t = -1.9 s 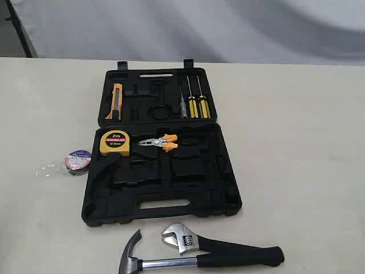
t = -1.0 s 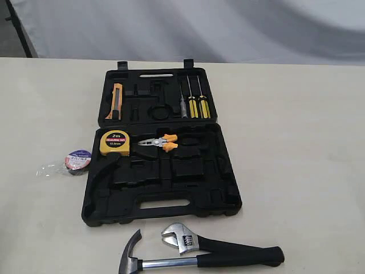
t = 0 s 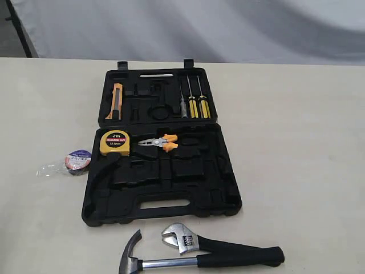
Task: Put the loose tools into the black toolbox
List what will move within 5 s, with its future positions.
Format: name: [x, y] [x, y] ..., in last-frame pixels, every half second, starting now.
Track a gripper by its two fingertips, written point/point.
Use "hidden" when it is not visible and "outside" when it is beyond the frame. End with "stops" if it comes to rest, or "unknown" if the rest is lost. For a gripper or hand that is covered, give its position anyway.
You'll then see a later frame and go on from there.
claw hammer: [200, 259] [200, 259] [200, 259] [200, 258] [199, 256] [172, 194] [157, 167] [158, 180] [159, 186] stops
robot's right gripper: outside [244, 186]/[244, 186] outside/[146, 263] outside/[160, 248] outside/[170, 261] [115, 191]/[118, 179] [128, 190]/[128, 181] [131, 198]/[130, 172] [114, 163]/[114, 163] [119, 186]/[120, 186] [195, 150]/[195, 150]

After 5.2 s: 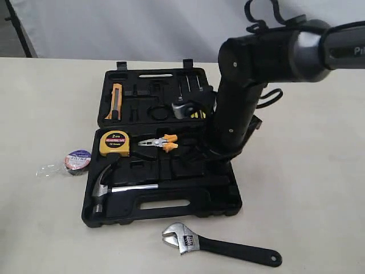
claw hammer: [159, 187] [159, 187] [157, 187] [153, 187] [146, 187] stops
adjustable wrench: [220, 246] [220, 246] [220, 246] [220, 246] [220, 246] [219, 249] [212, 266] [211, 270] [210, 269] [208, 266] [168, 244]
black toolbox: [161, 147] [161, 147] [160, 147] [157, 147] [150, 146] stops
wrapped roll of electrical tape: [78, 162] [78, 162] [77, 162] [75, 162] [70, 161] stops
robot's right gripper: [213, 170]/[213, 170] [167, 202]/[167, 202] [149, 208]/[149, 207] [135, 209]/[135, 209] [186, 187]/[186, 187] [218, 262]/[239, 230] outside/[231, 267] outside/[220, 265] outside/[199, 251] outside/[194, 256] [158, 222]/[161, 209]

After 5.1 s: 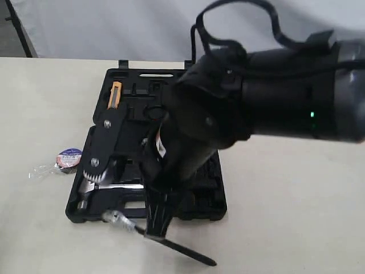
adjustable wrench: [158, 238] [145, 270] [145, 270] [150, 268] [146, 243] [137, 211] [134, 213] [136, 211] [139, 208] stops
robot's right gripper: [156, 190]/[156, 188] [152, 180]/[152, 180] outside/[133, 243] outside/[135, 261] [136, 235]/[138, 216] [154, 143]/[154, 143] [119, 172]/[142, 156] [127, 205]/[148, 195] [137, 145]/[138, 145] [115, 175]/[139, 162] [125, 210]/[143, 200]

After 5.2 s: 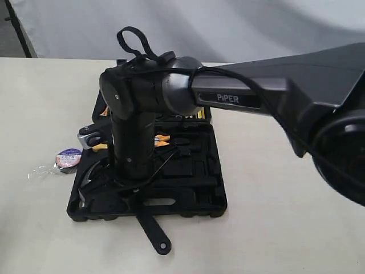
adjustable wrench: [139, 209] [150, 191] [160, 176] [159, 177] [161, 171] [153, 171] [151, 176] [151, 177] [152, 176] [153, 174] [153, 173]
robot's right gripper: [127, 209]/[140, 201] [153, 132]/[153, 132] [144, 151]/[144, 151] [138, 180]/[153, 165] [141, 158]/[147, 149] [139, 172]/[145, 168] [130, 170]/[142, 162] [145, 159]/[159, 141] [148, 182]/[160, 162] [151, 179]/[158, 169] [145, 147]/[145, 147]

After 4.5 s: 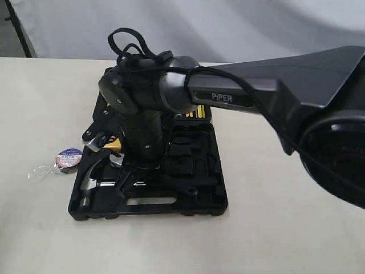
adjustable wrench: [153, 174] [153, 173] [154, 171] [153, 172] [148, 156] [152, 160] [156, 166] [159, 167] [159, 167] [159, 167] [166, 161]
robot's right gripper: [151, 179]/[158, 169] [145, 147]/[145, 147] [141, 173]/[154, 157] [150, 181]/[160, 161] [151, 159]/[153, 156] [151, 156]/[152, 154] [153, 168]/[155, 166] [153, 164]/[165, 149] [148, 156]/[161, 137] [153, 174]/[164, 152] [163, 167]/[167, 156]

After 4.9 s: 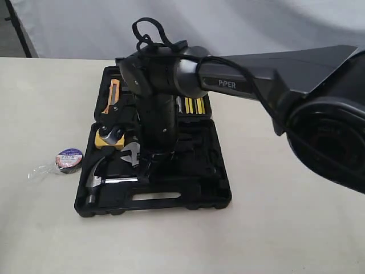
claw hammer: [152, 179] [152, 179] [153, 179] [153, 179] [153, 179] [158, 175] [160, 174] [149, 182] stops
adjustable wrench: [167, 162] [160, 158] [168, 157] [164, 160] [164, 160] [167, 156] [168, 155] [161, 163] [161, 163] [162, 161] [163, 160]
robot's right gripper: [163, 170]/[167, 160] [155, 165]/[158, 154] [165, 166]/[167, 155] [159, 172]/[162, 156] [150, 138]/[151, 136] [165, 159]/[165, 159] [157, 167]/[157, 167] [134, 187]/[134, 187] [123, 167]/[123, 167] [153, 176]/[153, 176] [144, 162]/[144, 162]

